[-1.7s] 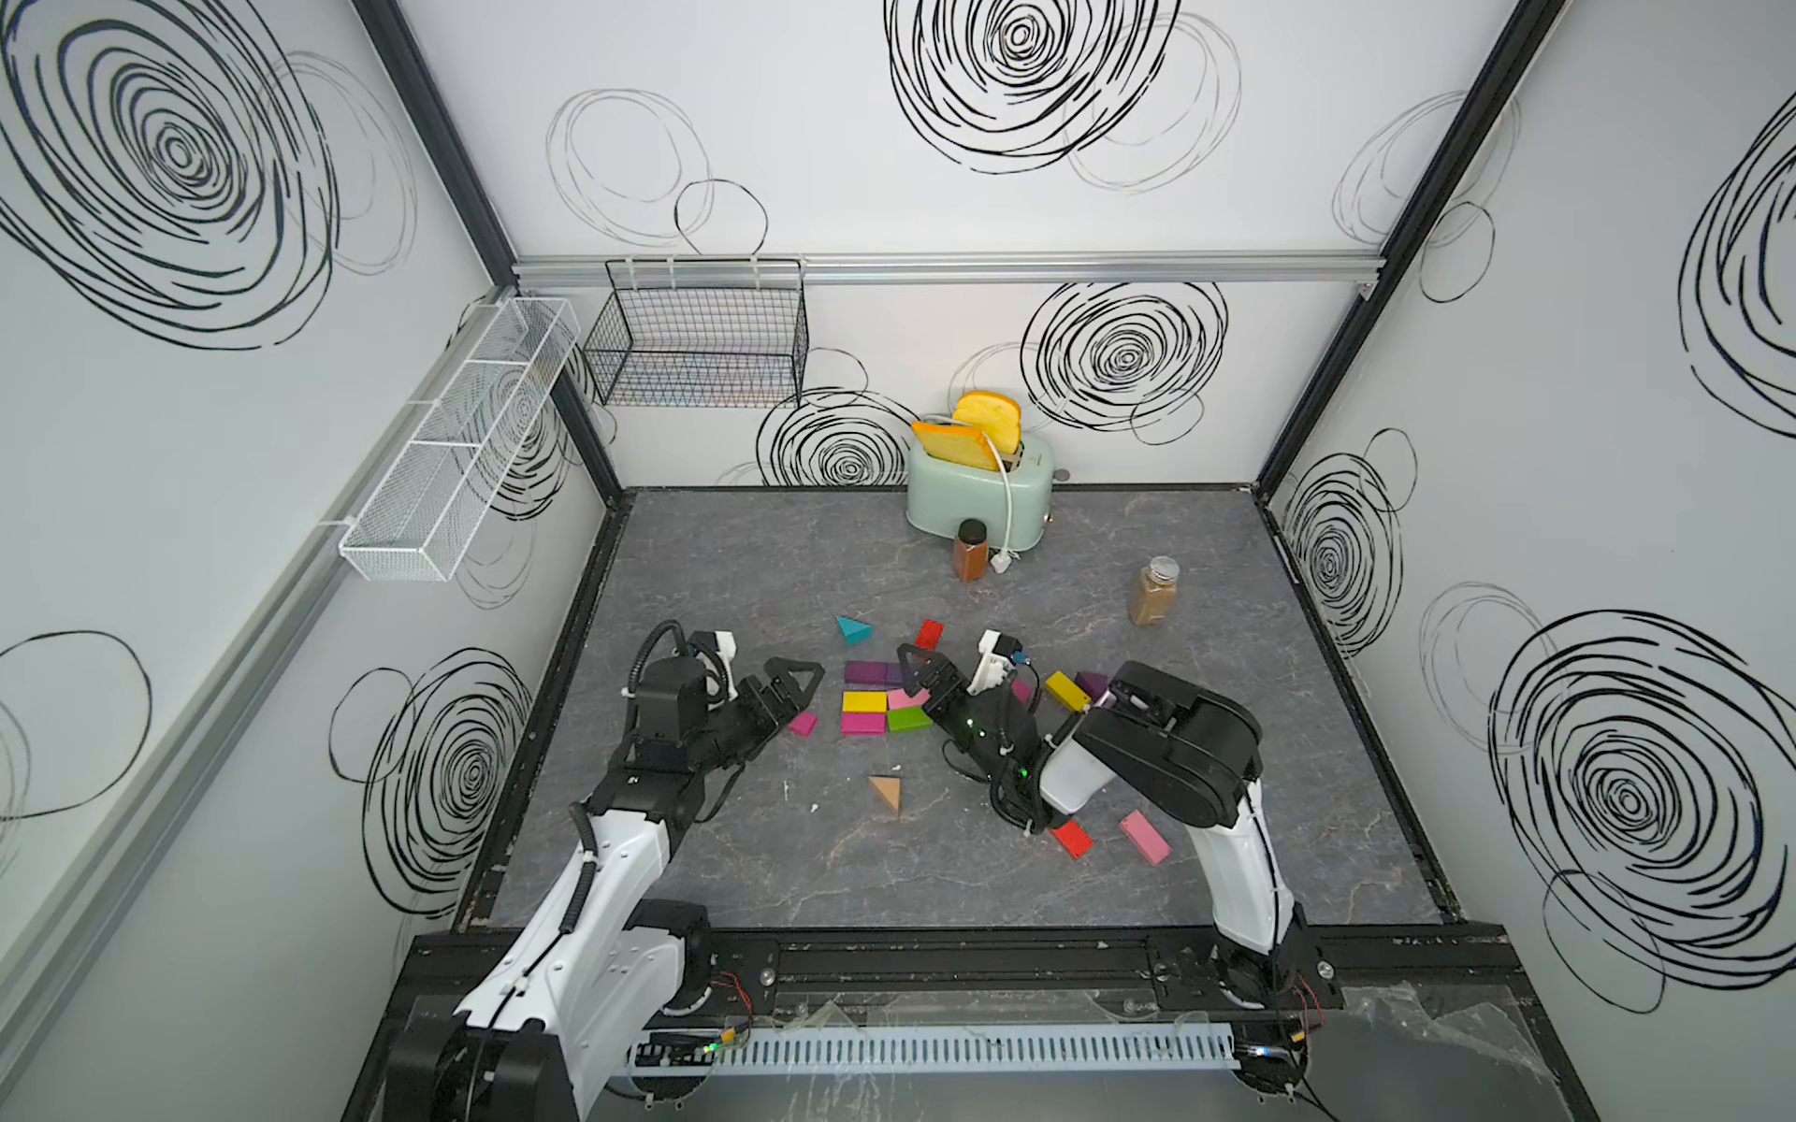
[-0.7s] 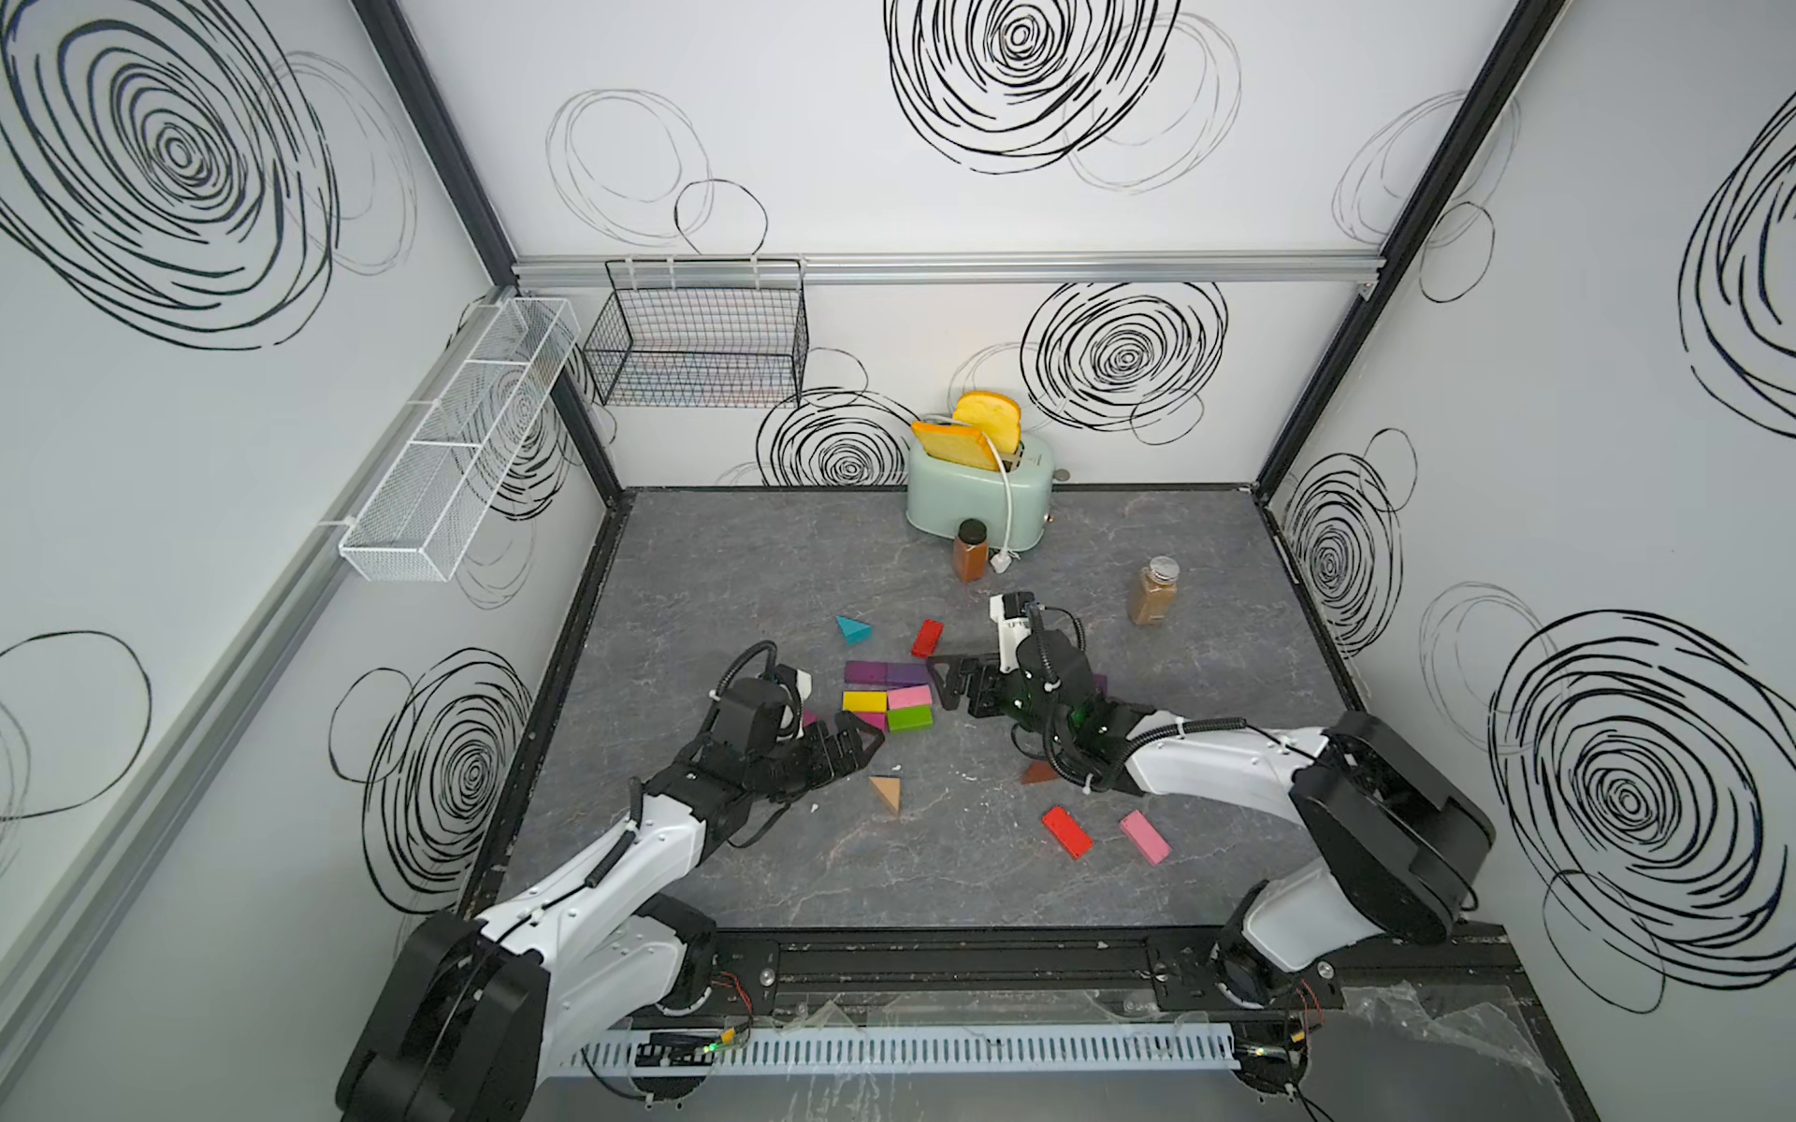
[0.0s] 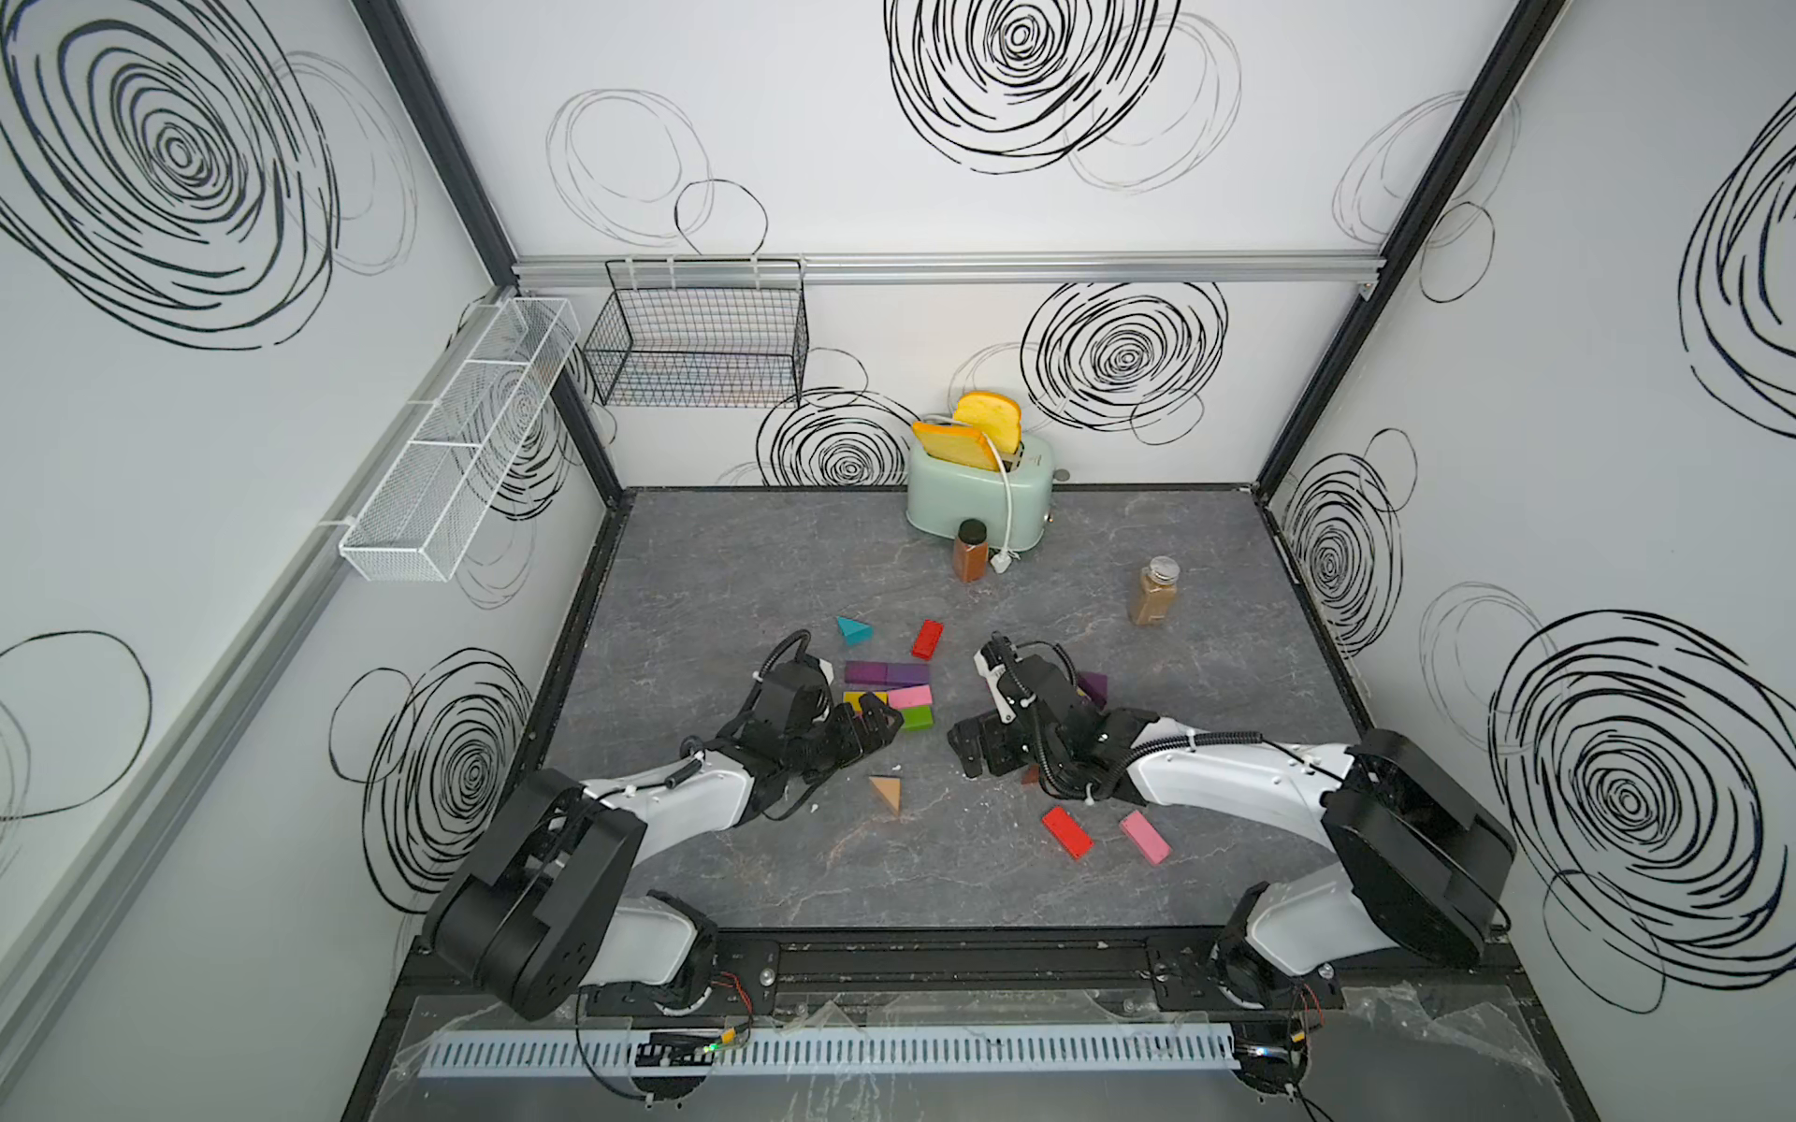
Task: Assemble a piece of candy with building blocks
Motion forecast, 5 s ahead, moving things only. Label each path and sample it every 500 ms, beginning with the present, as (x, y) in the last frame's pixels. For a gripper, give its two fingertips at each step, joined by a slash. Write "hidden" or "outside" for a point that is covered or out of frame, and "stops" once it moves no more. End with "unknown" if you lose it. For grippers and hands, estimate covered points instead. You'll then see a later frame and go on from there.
left gripper: (901, 712)/(904, 721) (903, 702)/(906, 711) (900, 695)/(903, 703) (891, 689)/(894, 698) (875, 691)/(878, 699) (861, 693)/(864, 701) (855, 695)/(858, 703) (853, 699)/(856, 708) (851, 704)/(854, 712) (852, 714)/(855, 723) (856, 732)/(859, 740)
right gripper: (948, 741)/(946, 732) (955, 747)/(954, 738) (954, 754)/(954, 746) (945, 761)/(943, 752) (921, 749)/(920, 741) (905, 736)/(905, 728) (902, 734)/(902, 726) (903, 739)/(903, 730) (905, 743)/(905, 735) (914, 762)/(913, 754) (934, 802)/(929, 794)

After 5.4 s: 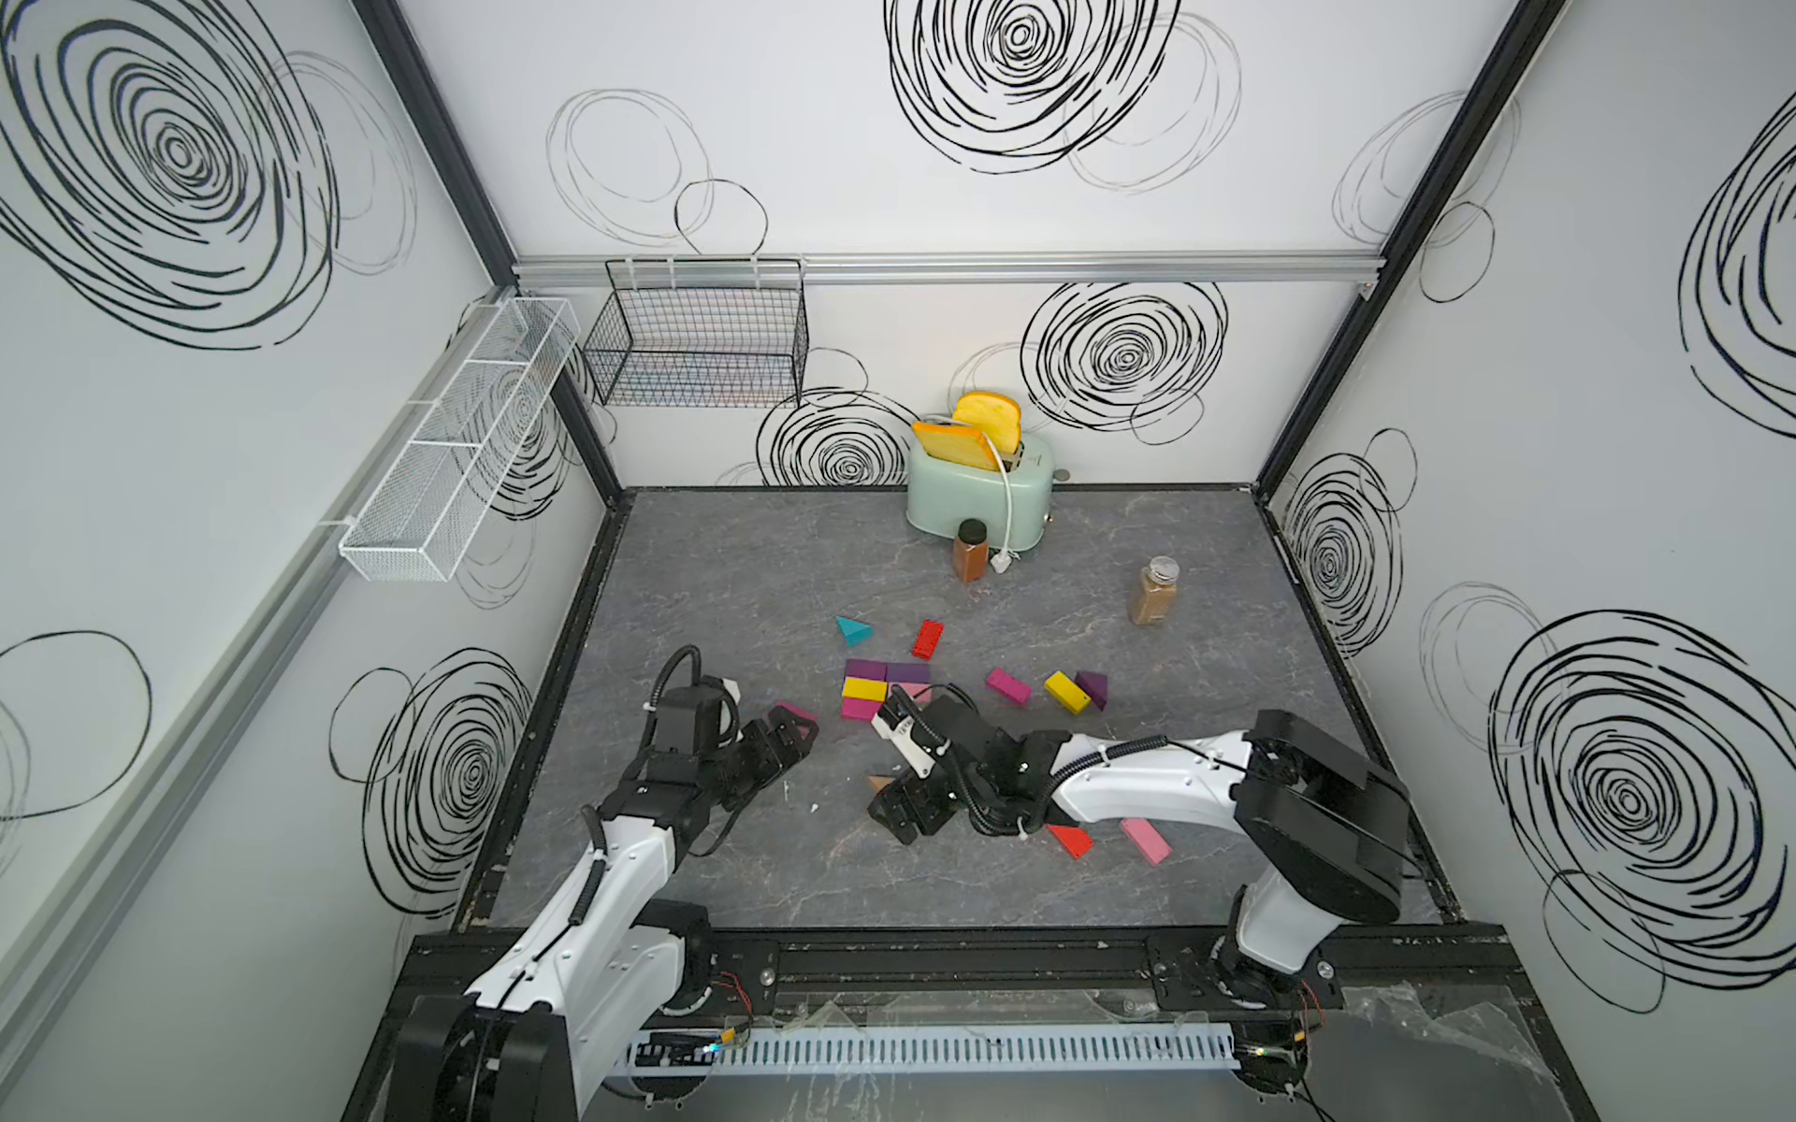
tan triangular block: (887, 791) (887, 791) hidden hidden hidden hidden hidden (884, 754) stops
right gripper: (873, 816)/(867, 808) (870, 816)/(864, 808) (876, 799)/(870, 791) (876, 781)/(872, 773) (873, 760)/(870, 752) (873, 760)/(870, 752) (887, 776)/(883, 768) (902, 791)/(897, 783) (896, 778)/(891, 769) stops

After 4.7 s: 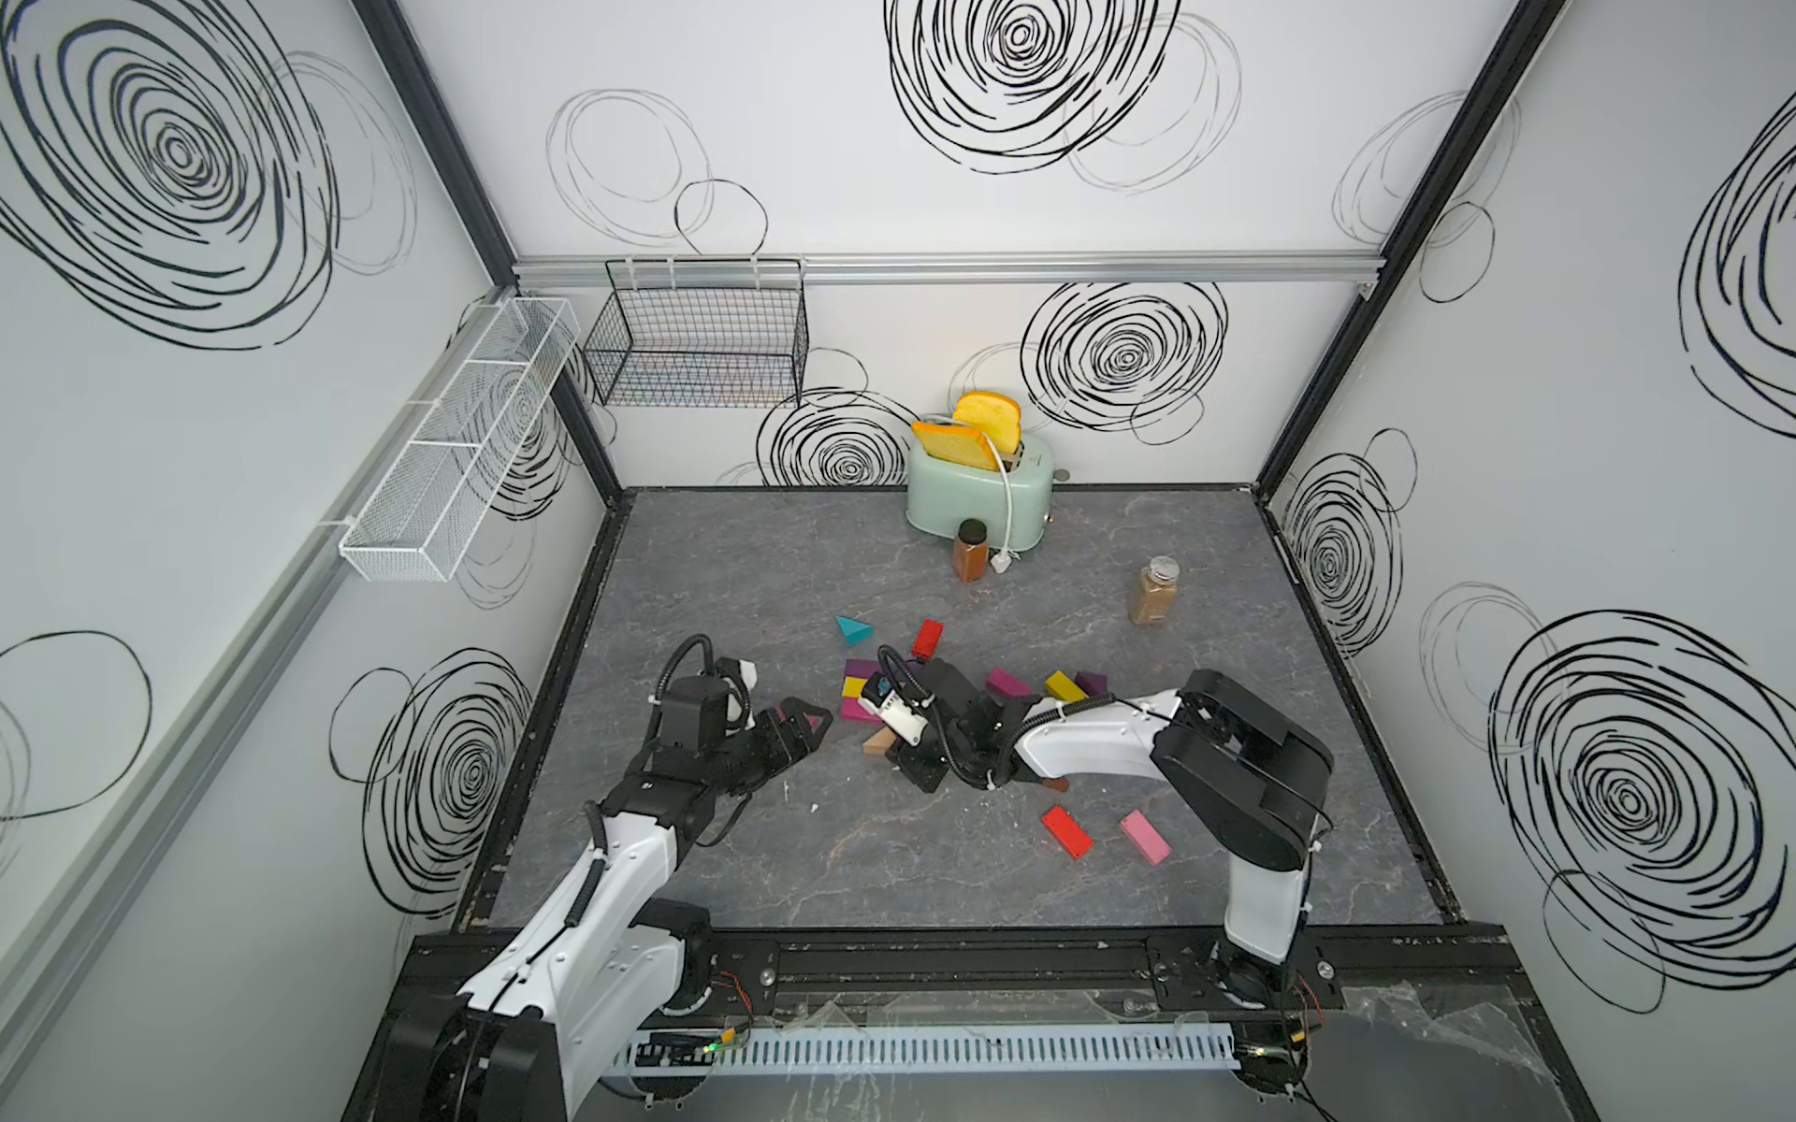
red rectangular block: (926, 640) (926, 640) (926, 640) (926, 640) hidden hidden hidden (974, 626) stops
left gripper: (828, 710)/(831, 718) (828, 710)/(831, 718) (828, 668)/(831, 677) (855, 606)/(855, 615) (865, 592)/(865, 600) (867, 596)/(867, 604) (868, 596)/(867, 605) (868, 600)/(865, 609) (868, 613)/(865, 621) (879, 620)/(874, 629) (886, 618)/(881, 627)
right gripper: (890, 763)/(884, 755) (887, 767)/(882, 759) (916, 664)/(912, 655) (941, 630)/(938, 621) (945, 634)/(942, 626) (944, 638)/(941, 629) (971, 658)/(966, 650) (1001, 672)/(996, 664) stops

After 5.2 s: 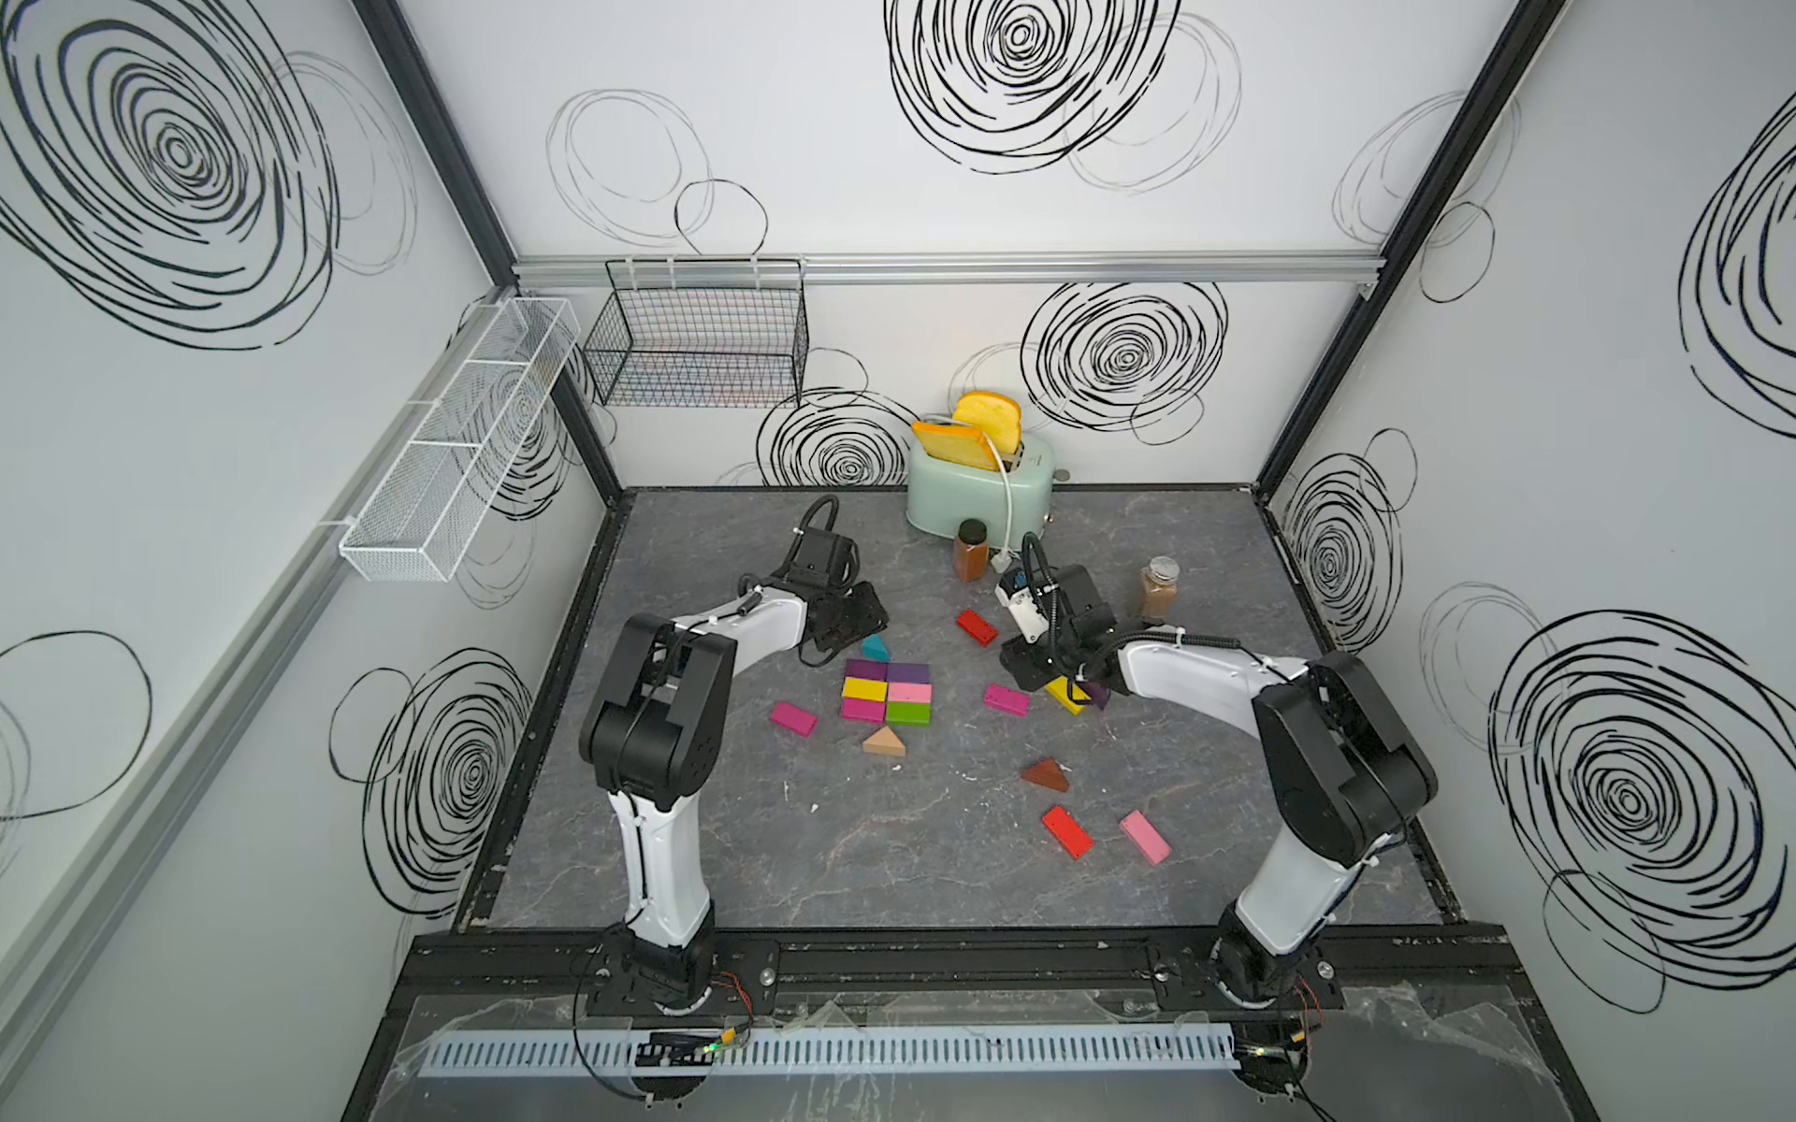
left gripper: (887, 614)/(884, 623) (830, 602)/(827, 610) (835, 606)/(834, 615) (849, 614)/(849, 623) (855, 624)/(855, 633) (861, 627)/(861, 635) (870, 621)/(870, 630) (876, 603)/(876, 611) (877, 610)/(877, 619) stops
right gripper: (1002, 662)/(999, 654) (930, 642)/(927, 634) (897, 647)/(893, 639) (881, 657)/(876, 649) (882, 657)/(877, 649) (887, 650)/(884, 642) (899, 648)/(896, 639) stops

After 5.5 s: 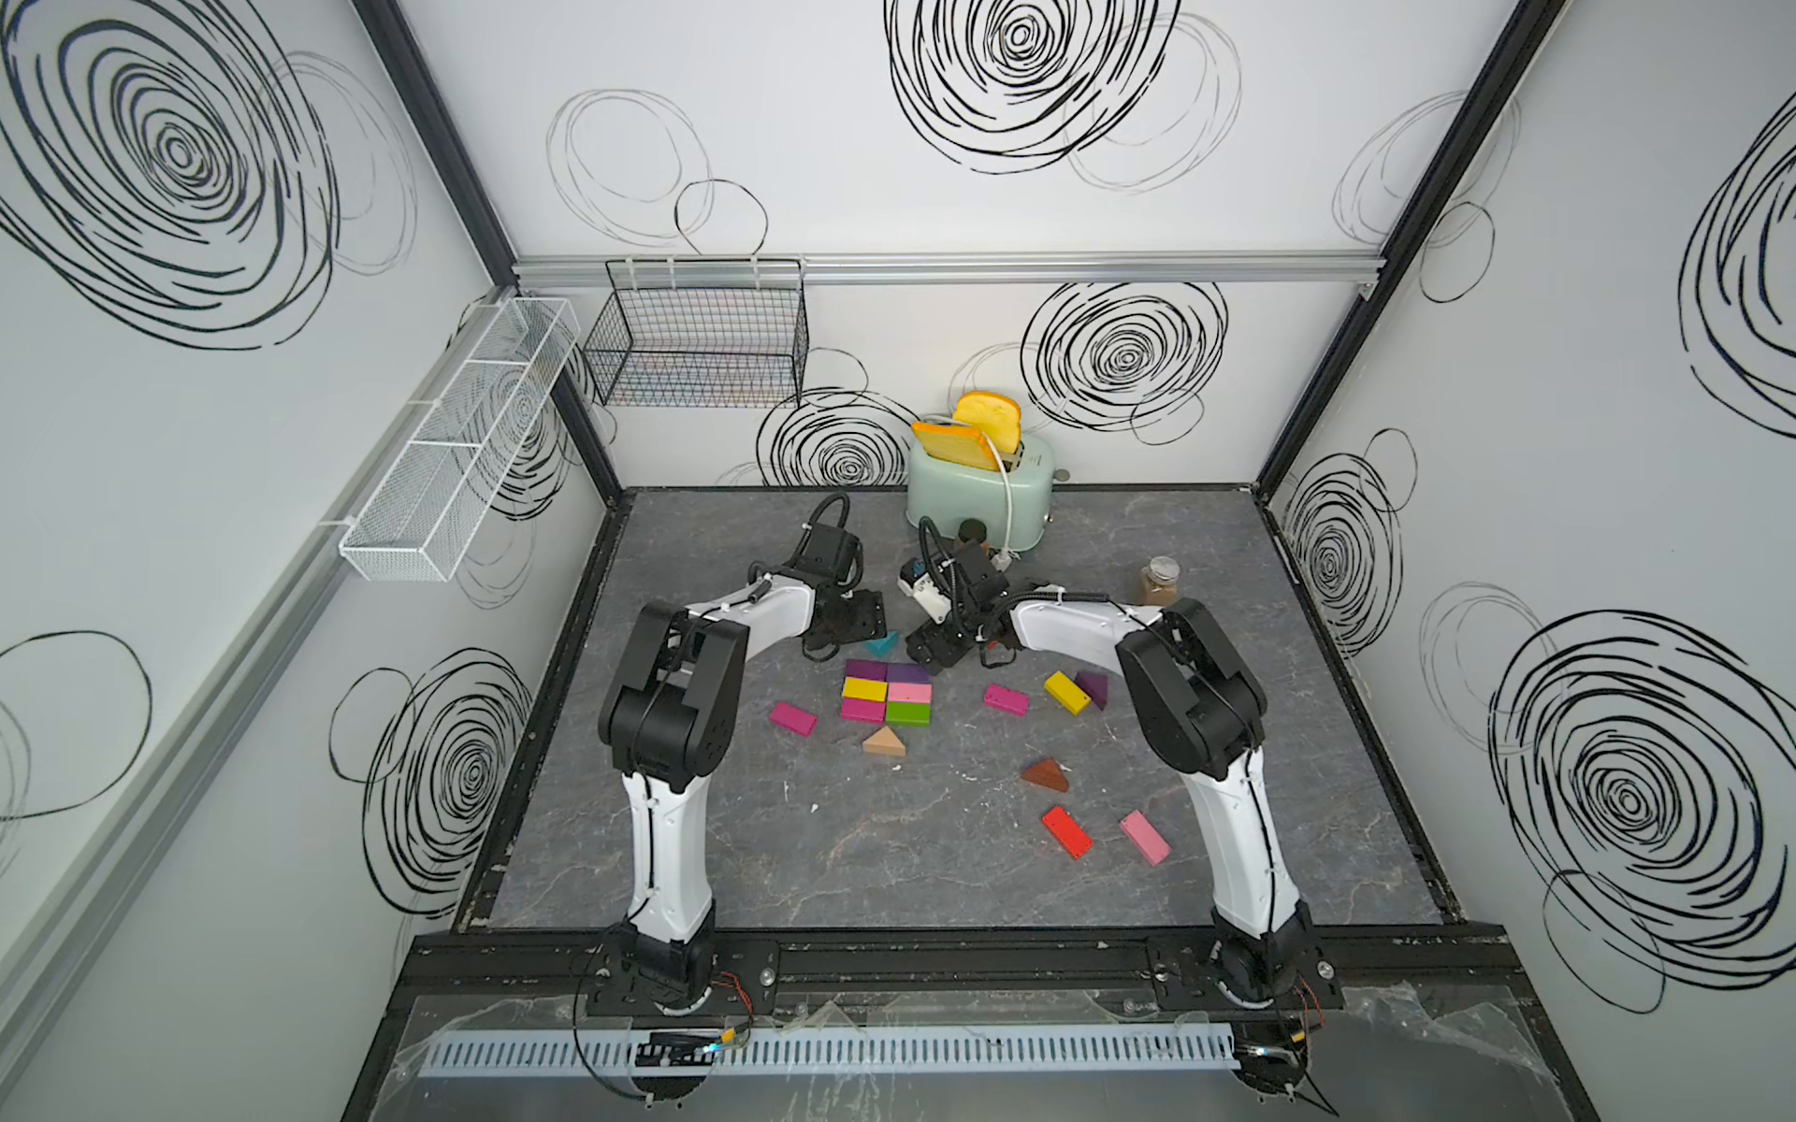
left gripper: (887, 626)/(884, 634) (892, 627)/(889, 636) (899, 625)/(896, 633) (887, 613)/(884, 622) (858, 606)/(857, 614) (851, 612)/(852, 620) stops
right gripper: (909, 654)/(906, 645) (913, 650)/(910, 642) (916, 649)/(913, 641) (928, 655)/(925, 647) (945, 665)/(943, 657) (952, 673)/(949, 664) (955, 674)/(953, 665) (957, 668)/(957, 660) stops

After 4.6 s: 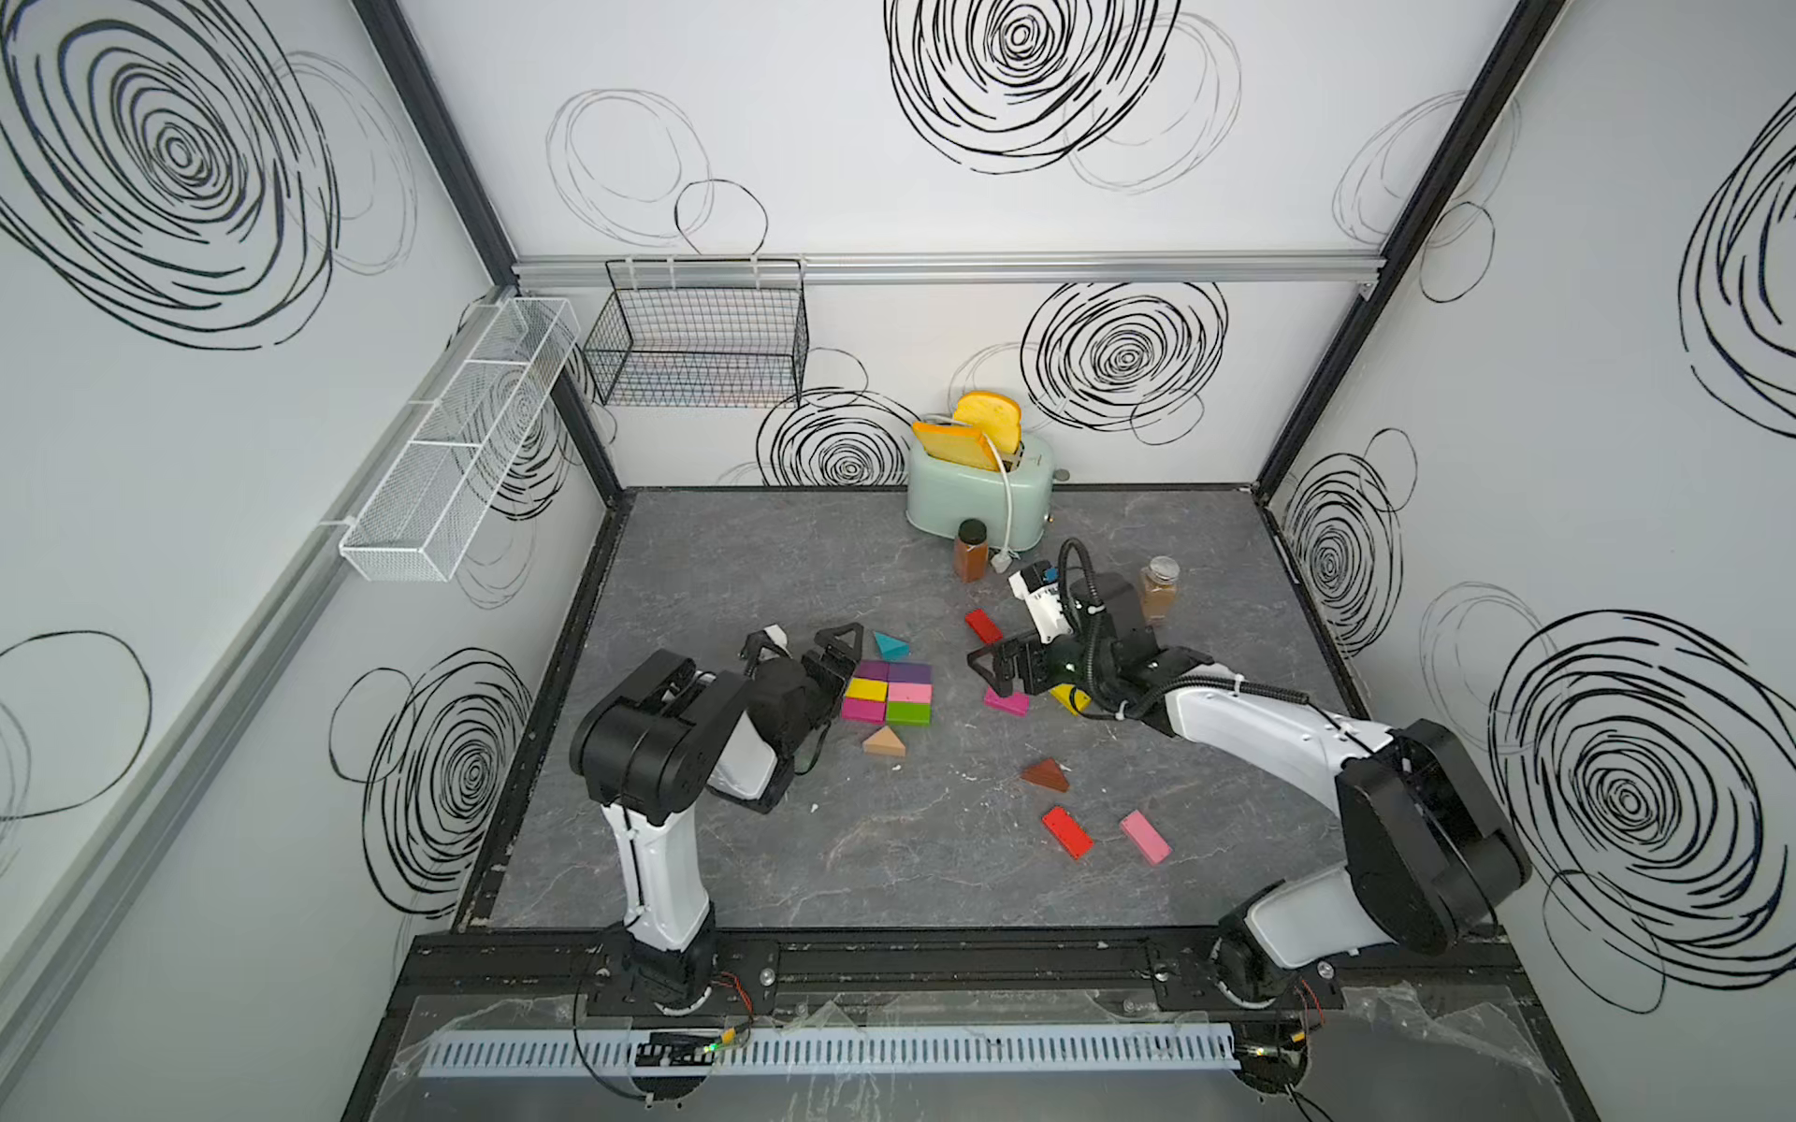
left gripper: (859, 623)/(862, 631) (859, 624)/(862, 632) (859, 626)/(862, 635) (863, 609)/(866, 618) (878, 563)/(881, 574) (899, 591)/(899, 601) (916, 599)/(916, 607) (918, 605)/(918, 614) (900, 620)/(900, 629) (881, 635)/(881, 644) (876, 637)/(876, 645)
right gripper: (968, 665)/(965, 656) (969, 665)/(966, 656) (972, 665)/(969, 656) (976, 665)/(973, 656) (983, 665)/(981, 657) (991, 668)/(988, 659) (991, 668)/(988, 660) (990, 668)/(987, 659) (982, 648)/(979, 640) (974, 629)/(972, 621) (968, 620)/(968, 611)

